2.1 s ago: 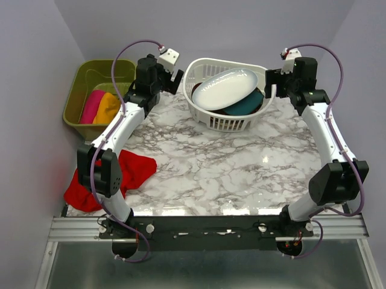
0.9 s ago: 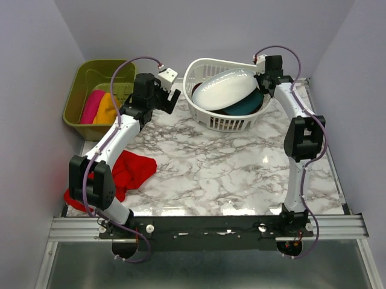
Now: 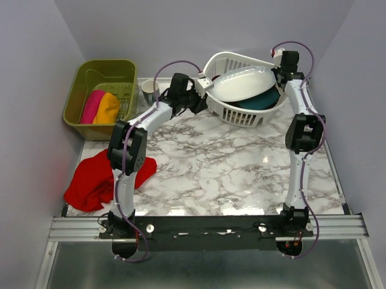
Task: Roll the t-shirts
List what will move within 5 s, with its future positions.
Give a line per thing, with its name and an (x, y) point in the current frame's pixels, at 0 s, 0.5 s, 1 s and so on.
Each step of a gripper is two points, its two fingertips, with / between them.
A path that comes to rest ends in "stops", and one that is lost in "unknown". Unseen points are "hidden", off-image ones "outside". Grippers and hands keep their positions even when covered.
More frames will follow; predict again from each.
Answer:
red t-shirt: (107, 178) (107, 178) (107, 178) (107, 178) (107, 178) (107, 178) (107, 178) (107, 178) (107, 178) (115, 176) (130, 172)
white plastic basket: (246, 89) (273, 87) (273, 87) (273, 87) (274, 87) (277, 87) (281, 86) stops
robot's left gripper: (205, 104)/(206, 106) (199, 109)/(201, 111) (194, 106)/(196, 109) (185, 110)/(188, 113) (182, 112)/(185, 115) (179, 114)/(183, 116) (175, 114)/(180, 118) (141, 145)/(145, 155) (139, 175)/(140, 184) (145, 178)/(145, 178) (189, 155)/(189, 155)
robot's right gripper: (286, 81)/(286, 81) (318, 64)/(318, 64) (341, 69)/(341, 69) (331, 60)/(331, 60) (310, 88)/(310, 88) (314, 85)/(314, 85) (320, 85)/(320, 85) (302, 81)/(322, 76) (250, 124)/(264, 113) (244, 119)/(257, 109) (256, 120)/(271, 109)

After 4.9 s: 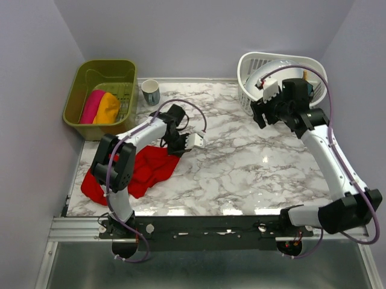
red t-shirt: (130, 172) (131, 172) (131, 172) (131, 172) (131, 172) (133, 172) (156, 171) (187, 165) stops
robot's left gripper: (181, 157)/(181, 157) (205, 138)/(204, 148) (156, 141)/(167, 157) (120, 140)/(135, 142) (118, 139)/(121, 139) (112, 133)/(132, 134) (137, 132)/(153, 134) (161, 155)/(171, 167) (163, 165)/(169, 178) (158, 154)/(168, 164) (150, 149)/(162, 158)
robot's right gripper: (254, 118)/(268, 108) (256, 137)/(268, 124) (211, 158)/(209, 141) (177, 177)/(170, 162) (157, 180)/(150, 166) (159, 169)/(159, 169) (208, 139)/(208, 139) (247, 135)/(247, 135) (245, 145)/(252, 134) (222, 182)/(218, 172) (212, 171)/(210, 168)

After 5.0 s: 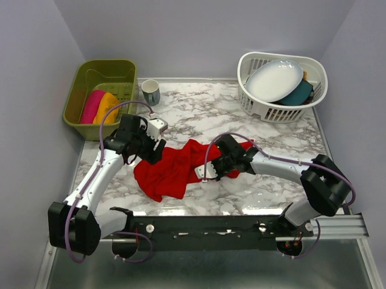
red t-shirt: (188, 166) (190, 165) (193, 164) (194, 165) (195, 166) (200, 171) (205, 177) stops
robot's left gripper: (151, 149)/(162, 158) (164, 166)/(170, 178) (179, 176)/(183, 190) (186, 182)/(187, 192) (180, 176)/(180, 176) (160, 168)/(160, 168) (167, 145)/(170, 153) (176, 91)/(194, 99) (171, 82)/(187, 75) (176, 83)/(192, 79) (161, 108)/(176, 108)
robot's right gripper: (211, 170)/(210, 168) (219, 136)/(219, 136) (230, 134)/(230, 134) (238, 134)/(238, 134) (245, 130)/(245, 130) (265, 140)/(265, 140) (253, 145)/(263, 138) (250, 129)/(261, 120) (242, 141)/(250, 132) (240, 137)/(247, 127) (247, 151)/(253, 140)

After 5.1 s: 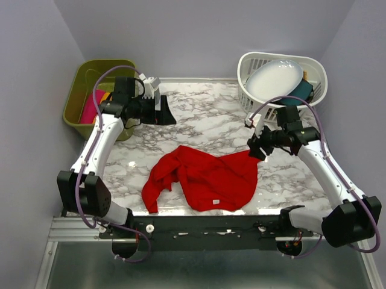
red t-shirt: (206, 178) (206, 178) (206, 178) (206, 177) (207, 173) (210, 164) (208, 157) (205, 150) (213, 150) (224, 157) (223, 160)
robot's left gripper: (161, 120)/(176, 122) (158, 139)/(173, 145) (158, 135)/(172, 142) (156, 131)/(170, 139) (160, 135)/(172, 148) (168, 155)/(172, 172) (171, 160)/(171, 160) (159, 146)/(159, 146) (156, 148)/(156, 148) (182, 161)/(181, 175) (209, 180)/(211, 200)
robot's right gripper: (249, 154)/(255, 142) (263, 170)/(264, 161) (264, 161)/(264, 152) (262, 158)/(262, 157) (259, 116)/(259, 116) (258, 115)/(258, 115) (261, 102)/(261, 102) (276, 81)/(276, 81) (284, 86)/(284, 86) (278, 99)/(278, 99) (277, 100)/(277, 100)

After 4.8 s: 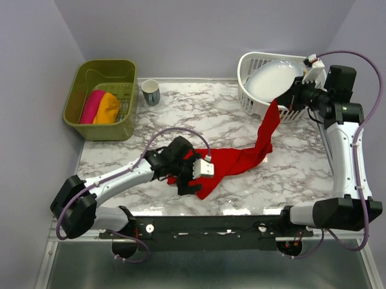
red t-shirt: (223, 160) (223, 160) (223, 160) (223, 161) (221, 141) (220, 141) (223, 154) (225, 155) stops
robot's left gripper: (196, 173)/(196, 192) (216, 182)/(220, 196) (218, 185)/(218, 185) (212, 187)/(213, 188) (196, 141)/(196, 141) (177, 144)/(177, 144) (177, 149)/(177, 150) (173, 140)/(177, 146) (176, 152)/(183, 162) (184, 150)/(189, 156) (203, 163)/(203, 163)
robot's right gripper: (277, 99)/(277, 99) (276, 103)/(276, 103) (276, 103)/(276, 103) (275, 106)/(275, 106) (285, 94)/(285, 94) (298, 94)/(298, 94) (305, 94)/(305, 94) (296, 101)/(296, 101) (290, 108)/(290, 108) (289, 111)/(289, 111) (287, 110)/(287, 110)

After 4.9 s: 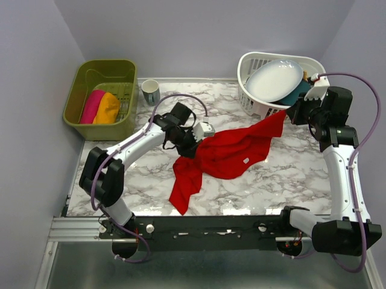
red t-shirt: (224, 156) (227, 160) (227, 161) (227, 161) (227, 161) (227, 161) (227, 158) (228, 146) (222, 153) (218, 156) (219, 157)
robot's left gripper: (195, 158)/(195, 158) (201, 179)/(201, 179) (199, 152)/(203, 163) (213, 151)/(220, 161) (215, 149)/(221, 157) (217, 158)/(218, 160) (200, 137)/(200, 137) (190, 117)/(190, 117) (183, 154)/(183, 154) (174, 136)/(178, 142) (180, 167)/(184, 176)
robot's right gripper: (287, 110)/(287, 110) (284, 111)/(284, 111) (284, 110)/(284, 110) (285, 110)/(285, 110) (284, 111)/(284, 111) (284, 111)/(284, 111) (286, 107)/(286, 107) (299, 85)/(299, 85) (286, 115)/(286, 115) (278, 114)/(278, 114) (275, 118)/(275, 118)

